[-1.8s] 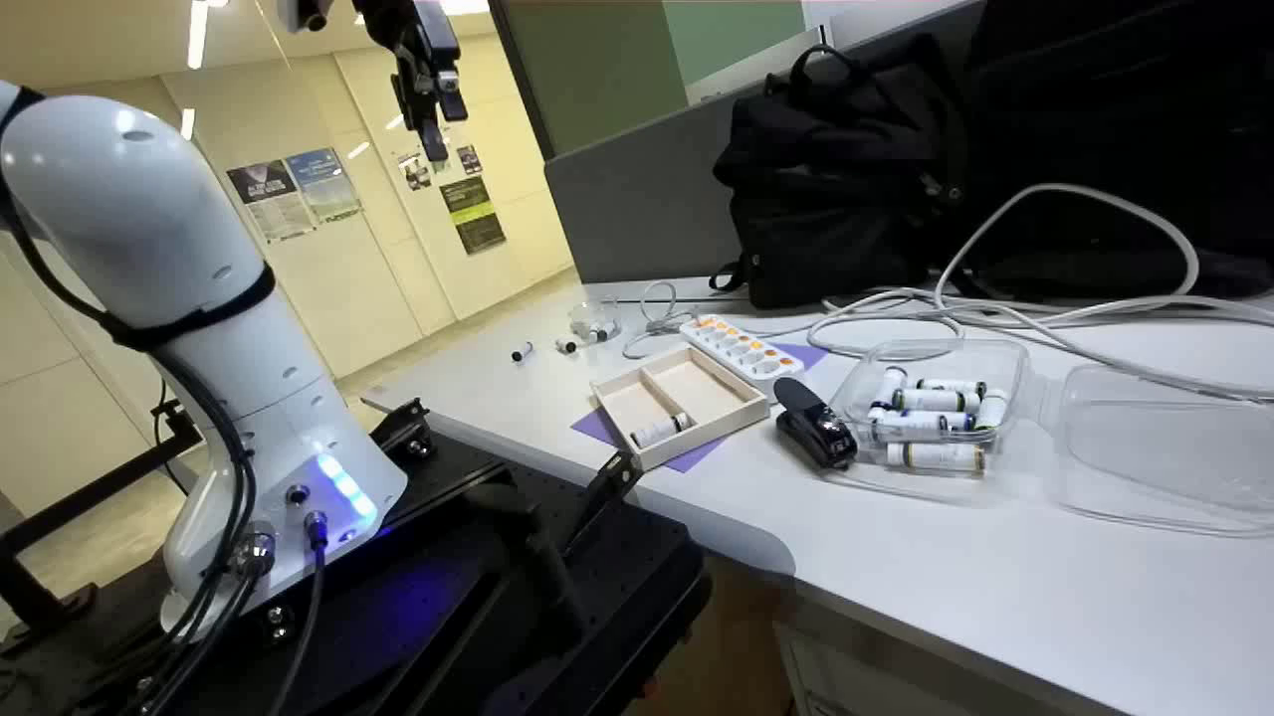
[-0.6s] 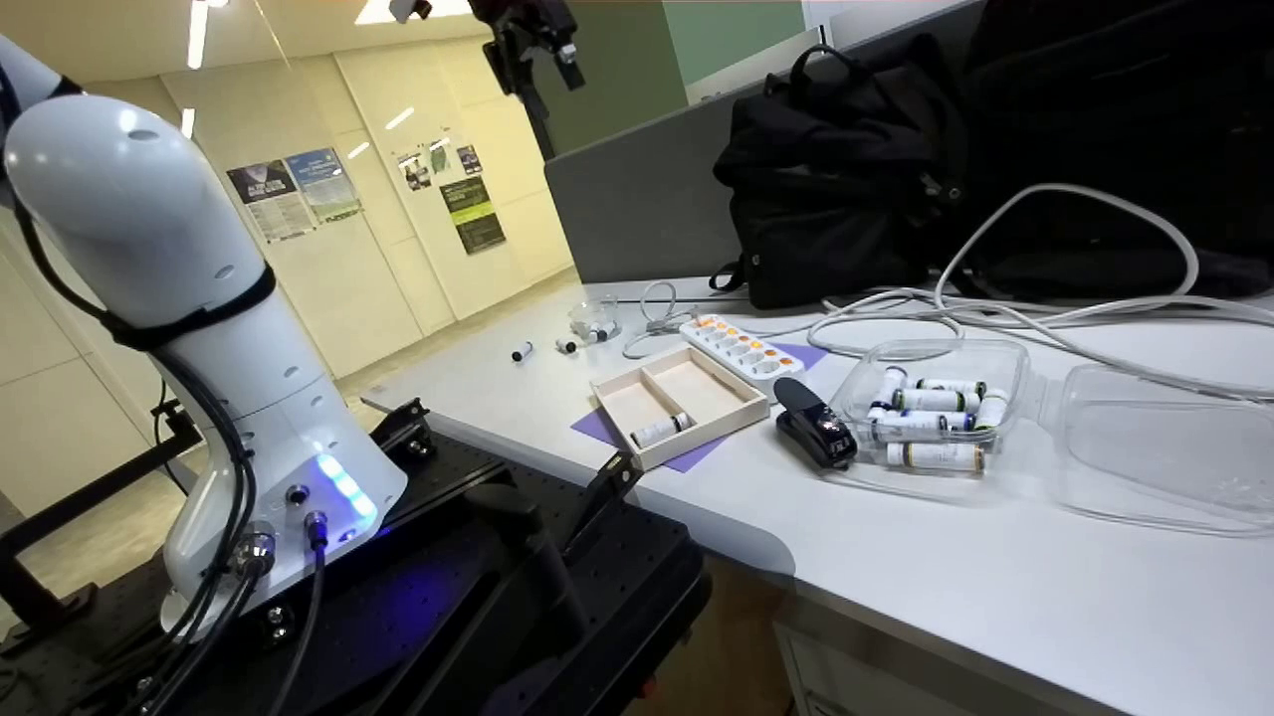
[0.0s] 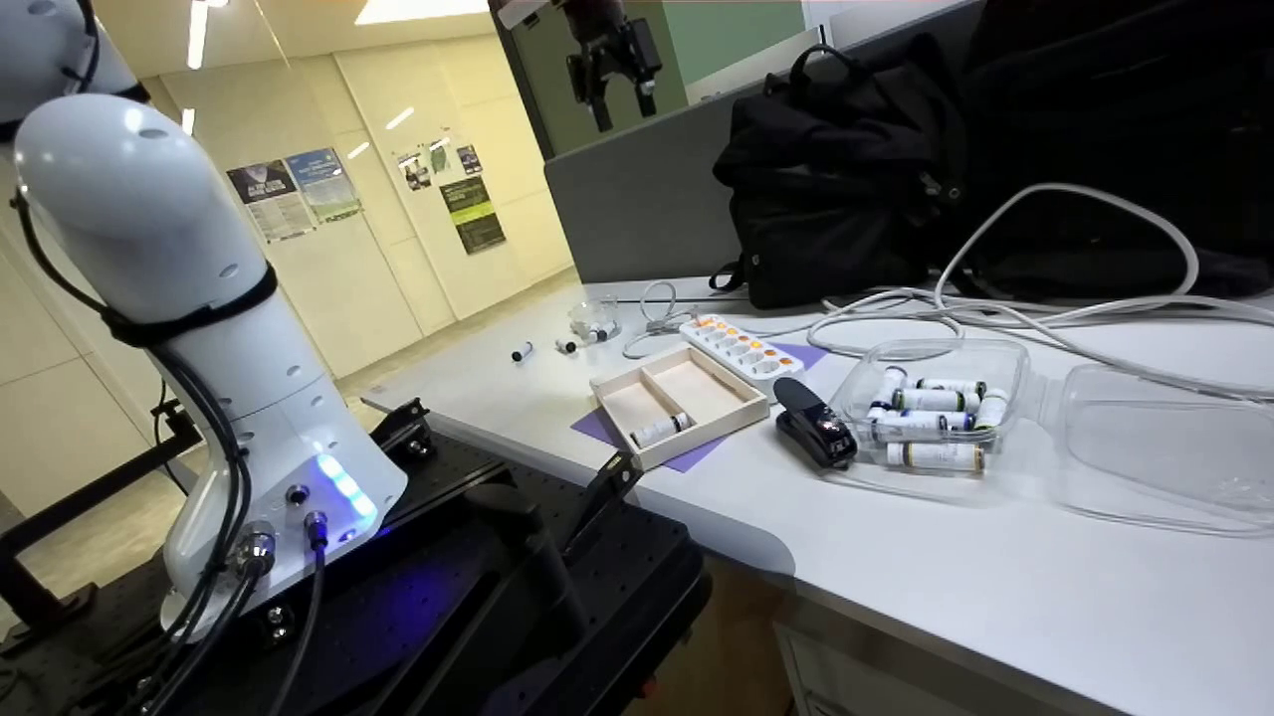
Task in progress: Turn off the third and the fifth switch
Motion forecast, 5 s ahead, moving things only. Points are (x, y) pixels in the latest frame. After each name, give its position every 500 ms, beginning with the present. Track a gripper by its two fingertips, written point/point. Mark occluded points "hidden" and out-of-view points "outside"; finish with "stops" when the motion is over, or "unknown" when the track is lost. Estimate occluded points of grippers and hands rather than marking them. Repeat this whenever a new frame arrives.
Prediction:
gripper: (650, 114)/(609, 128) (660, 109)/(619, 122) (732, 137)/(708, 134) (759, 196)/(757, 196) (759, 196)/(758, 195) (760, 249)/(759, 249) (764, 290)/(764, 289) (770, 310)/(770, 310) (771, 326)/(771, 326) (763, 340)/(763, 340) (762, 344)/(762, 344)

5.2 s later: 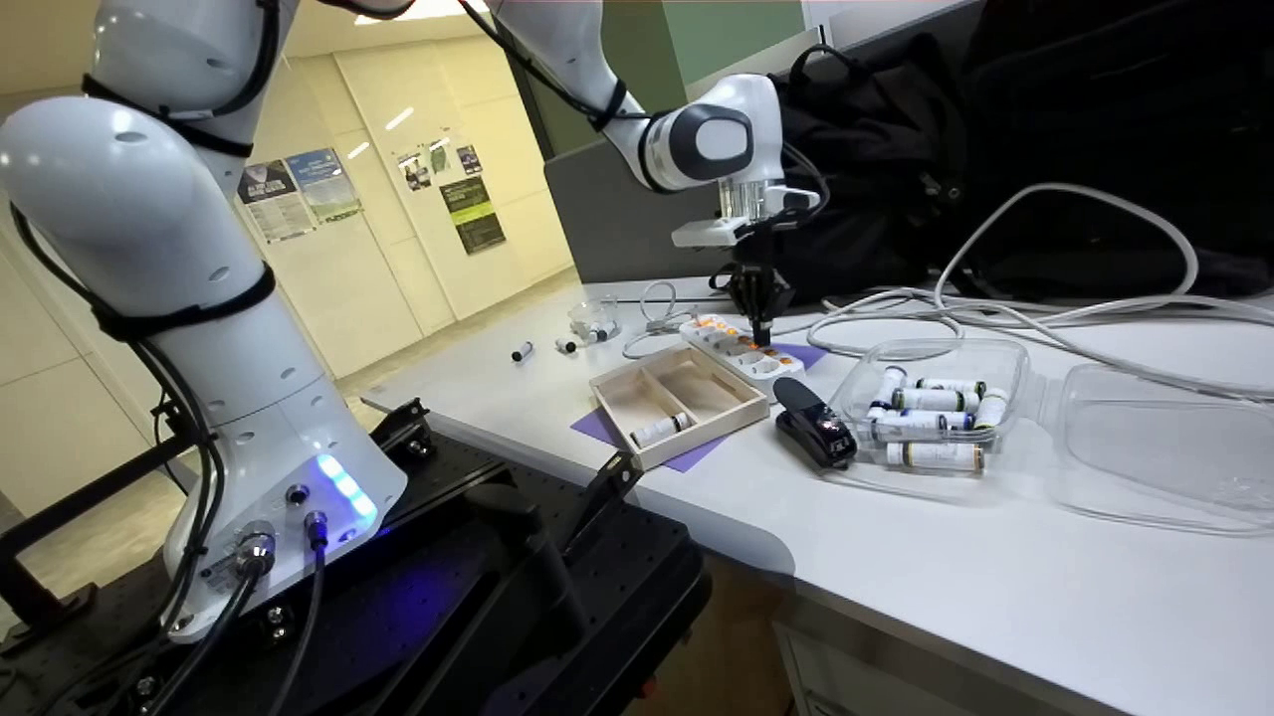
gripper: (764, 343)/(763, 343) (763, 341)/(763, 341) (762, 340)/(761, 340) (745, 341)/(744, 341) (725, 318)/(725, 318) (717, 306)/(717, 306) (724, 314)/(724, 314) (727, 324)/(726, 324) stops

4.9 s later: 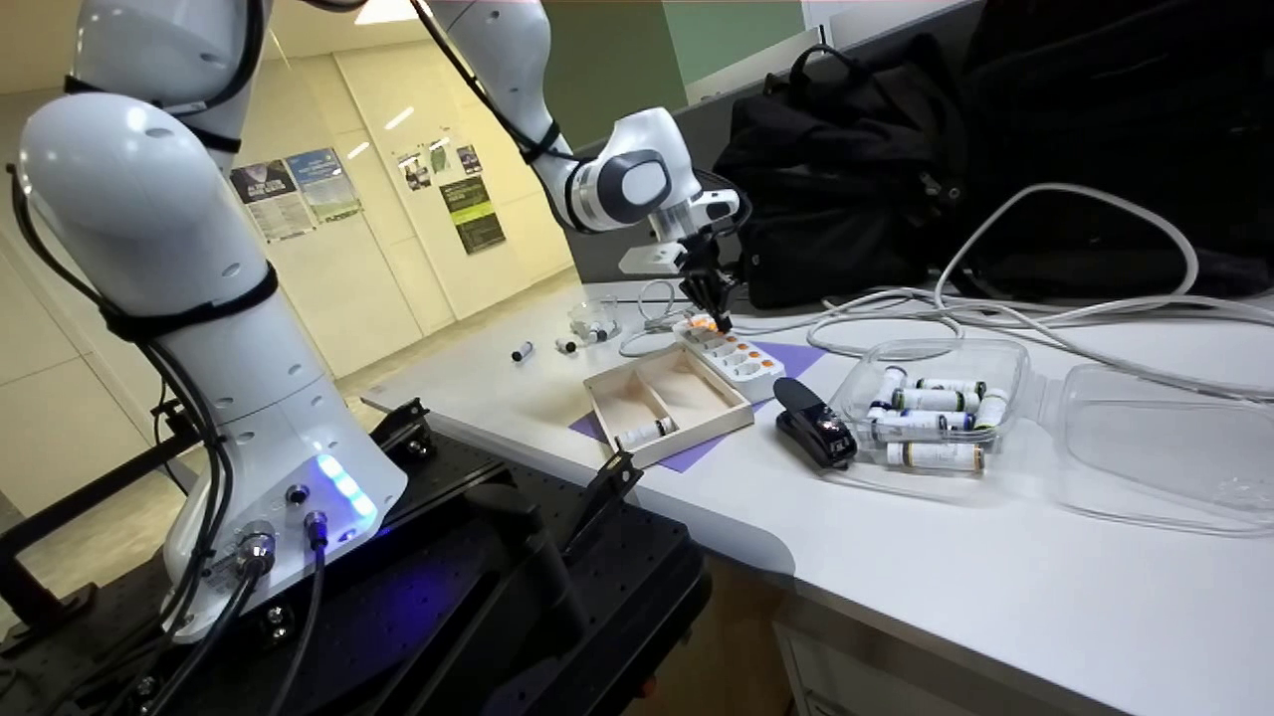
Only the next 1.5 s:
gripper: (726, 328)/(726, 328) (723, 326)/(723, 326) (718, 325)/(718, 325) (695, 298)/(694, 298)

